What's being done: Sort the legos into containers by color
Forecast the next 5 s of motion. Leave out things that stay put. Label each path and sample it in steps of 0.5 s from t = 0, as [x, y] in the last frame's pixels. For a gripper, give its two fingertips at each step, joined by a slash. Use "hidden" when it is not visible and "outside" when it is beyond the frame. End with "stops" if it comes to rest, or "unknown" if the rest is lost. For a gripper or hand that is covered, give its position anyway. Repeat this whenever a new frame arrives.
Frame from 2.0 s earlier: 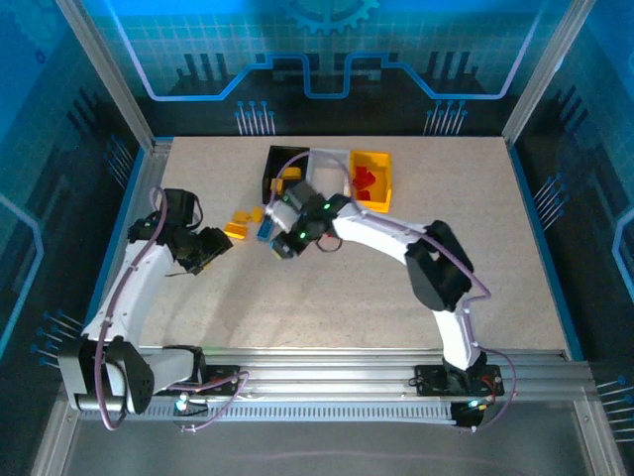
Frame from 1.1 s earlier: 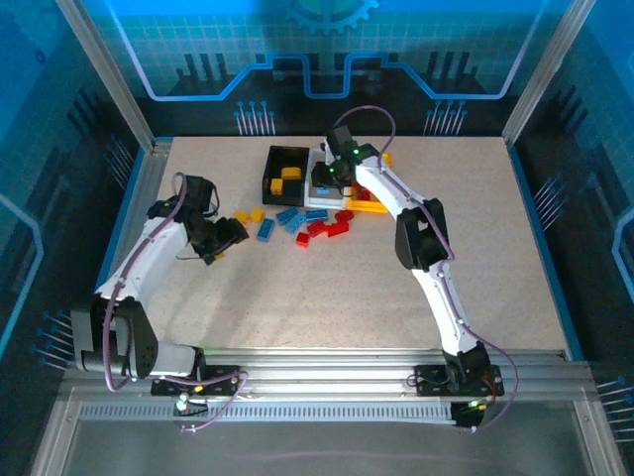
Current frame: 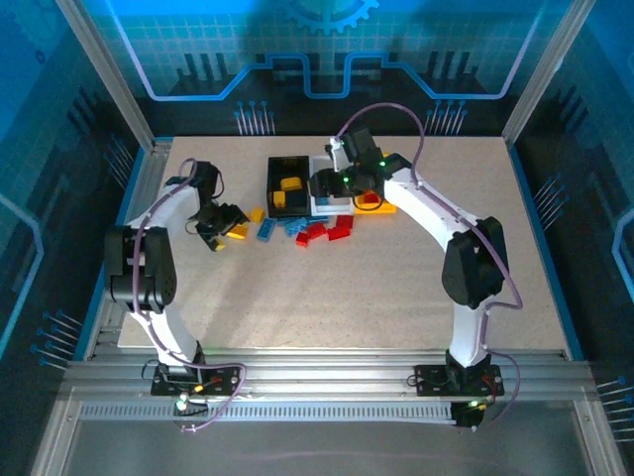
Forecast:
long yellow lego brick: [236, 231] [236, 231] [234, 233] [233, 234] [232, 233] [232, 233] [232, 232] [228, 235] [267, 191] [291, 186] [297, 195]
robot's left gripper: [225, 244]/[243, 228] [220, 236]/[241, 225] [225, 243]/[243, 234] [223, 246]/[245, 236] [223, 239]/[247, 227] [224, 239]/[247, 226] [228, 238]/[243, 230] [227, 243]/[236, 238] [259, 189]/[268, 184] [295, 187]/[304, 183] [291, 190]/[304, 184]
robot's right gripper: [312, 190]/[329, 189] [318, 203]/[336, 202] [318, 204]/[336, 202] [319, 210]/[337, 208] [320, 214]/[337, 212] [319, 215]/[336, 214] [321, 214]/[338, 213] [324, 222]/[341, 222] [348, 215]/[366, 213] [378, 199]/[400, 195] [390, 204]/[419, 203]

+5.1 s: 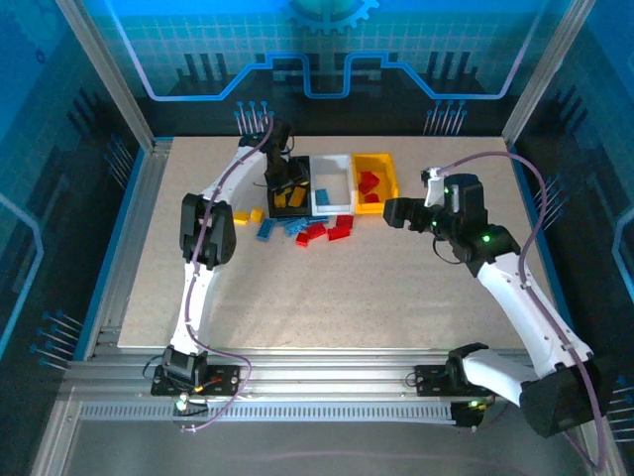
blue lego brick: [266, 229] [266, 229] [264, 228] [263, 228] [262, 227] [257, 238] [266, 221] [289, 198] [312, 187] [336, 176] [341, 174]
robot's left gripper: [290, 190]/[304, 184] [269, 210]/[284, 205] [258, 236]/[274, 234] [255, 230]/[271, 229] [256, 228]/[270, 227] [255, 232]/[262, 232] [254, 230]/[262, 228] [309, 182]/[317, 179] [324, 177]/[334, 170] [300, 195]/[318, 185] [244, 225]/[263, 211]
robot's right gripper: [388, 205]/[417, 206] [373, 217]/[398, 219] [362, 223]/[386, 224] [363, 221]/[388, 225] [357, 217]/[382, 221] [353, 217]/[378, 221] [352, 218]/[376, 222] [380, 217]/[404, 223] [390, 228]/[414, 235] [349, 249]/[377, 252] [324, 236]/[355, 233]

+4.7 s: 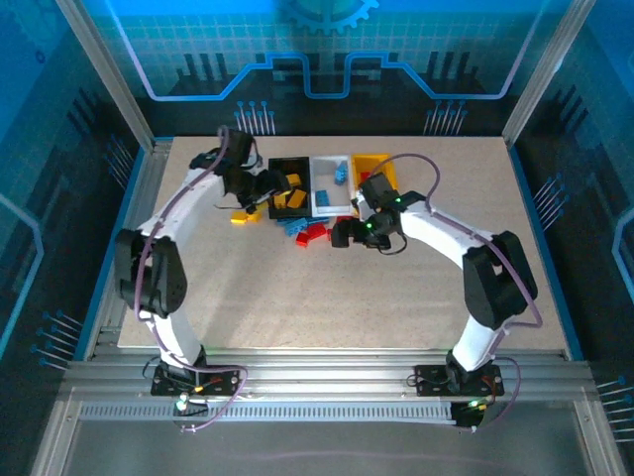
long red lego brick: [339, 233] [339, 233] [338, 233] [341, 238] [353, 229] [365, 205] [371, 185] [369, 188] hidden hidden hidden
robot's left gripper: [269, 205]/[288, 193] [239, 225]/[259, 210] [236, 226]/[256, 211] [233, 231]/[253, 216] [234, 230]/[254, 215] [233, 237]/[253, 222] [223, 231]/[243, 215] [225, 232]/[245, 216] [225, 224]/[245, 209] [223, 223]/[243, 207] [220, 230]/[240, 215]
robot's right gripper: [336, 244]/[365, 246] [322, 237]/[352, 231] [323, 238]/[351, 229] [328, 235]/[347, 228] [338, 237]/[359, 232] [359, 181]/[380, 182] [363, 180]/[384, 183] [362, 175]/[387, 179] [354, 204]/[380, 206] [352, 210]/[377, 213] [347, 213]/[372, 217]

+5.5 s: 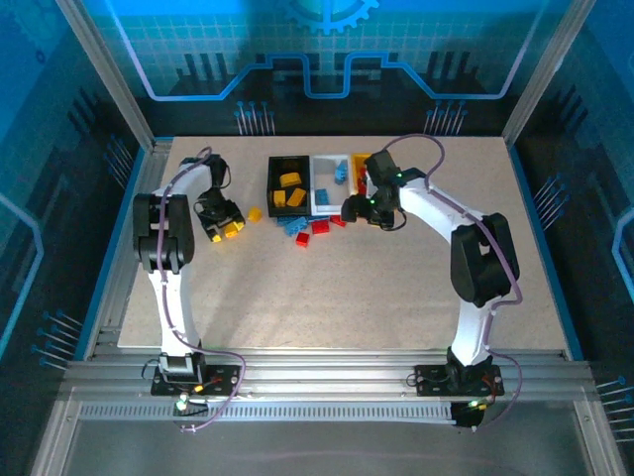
small yellow lego brick: [230, 229] [227, 232] [228, 232] [229, 232] [229, 232] [229, 232] [228, 232] [226, 233] [235, 214] [262, 195] [284, 179]
robot's left gripper: [220, 239]/[237, 231] [223, 239]/[234, 233] [256, 184]/[267, 175] [291, 178]/[302, 170] [221, 216]/[250, 195] [218, 247]/[242, 232] [215, 239]/[234, 227] [221, 237]/[229, 232] [232, 219]/[239, 213] [290, 173]/[299, 167] [284, 180]/[301, 170]
robot's right gripper: [347, 219]/[371, 224] [350, 216]/[375, 220] [358, 220]/[383, 223] [371, 229]/[396, 232] [365, 240]/[390, 242] [354, 238]/[379, 239] [355, 238]/[379, 240] [353, 239]/[378, 241] [354, 239]/[378, 240] [362, 239]/[387, 240] [368, 243]/[393, 245]

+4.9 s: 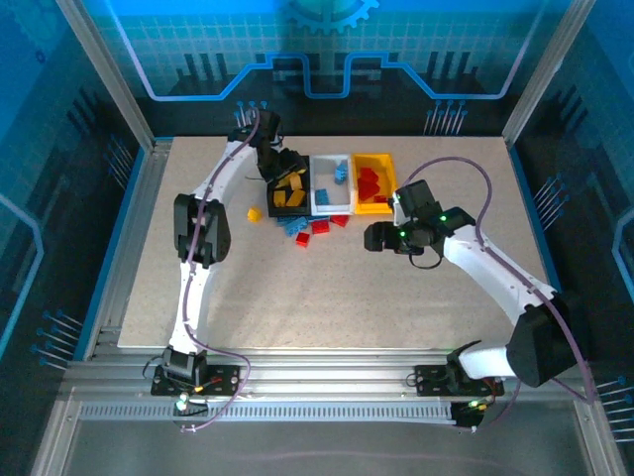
small yellow lego brick: [254, 214] [254, 214] [254, 214] [249, 214] [242, 214] [237, 215] [236, 212] [248, 201] [271, 197] [295, 192] hidden
robot's left gripper: [286, 182]/[301, 172] [253, 187]/[277, 183] [234, 210]/[256, 207] [239, 216]/[259, 213] [240, 212]/[257, 209] [230, 219]/[243, 215] [231, 220]/[241, 216] [252, 199]/[263, 195] [280, 183]/[293, 179] [272, 189]/[295, 181] [248, 220]/[275, 209]
robot's right gripper: [369, 242]/[395, 244] [364, 245]/[388, 247] [362, 242]/[387, 244] [360, 239]/[385, 241] [354, 242]/[379, 244] [348, 241]/[373, 242] [346, 239]/[371, 240] [348, 244]/[373, 245] [364, 242]/[390, 243] [364, 245]/[389, 248] [300, 247]/[326, 245]

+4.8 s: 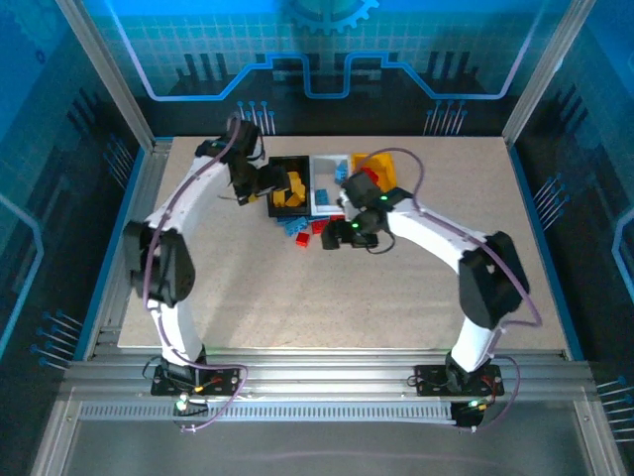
small red lego brick: [302, 239] [302, 239] [305, 240] [312, 241] [319, 243] [368, 209] [375, 196] [375, 196] hidden hidden [373, 196]
robot's left gripper: [259, 198]/[285, 189] [239, 236]/[268, 224] [228, 242]/[258, 227] [222, 241]/[252, 224] [226, 246]/[256, 229] [255, 255]/[285, 242] [260, 254]/[291, 242] [261, 254]/[292, 242] [274, 232]/[299, 226] [281, 220]/[305, 220] [295, 226]/[314, 227]
robot's right gripper: [328, 245]/[352, 244] [291, 249]/[316, 248] [290, 239]/[313, 239] [297, 238]/[312, 237] [310, 243]/[320, 242] [366, 198]/[376, 201] [370, 191]/[379, 193] [365, 190]/[382, 195] [361, 206]/[378, 210] [372, 217]/[390, 222] [373, 218]/[390, 223]

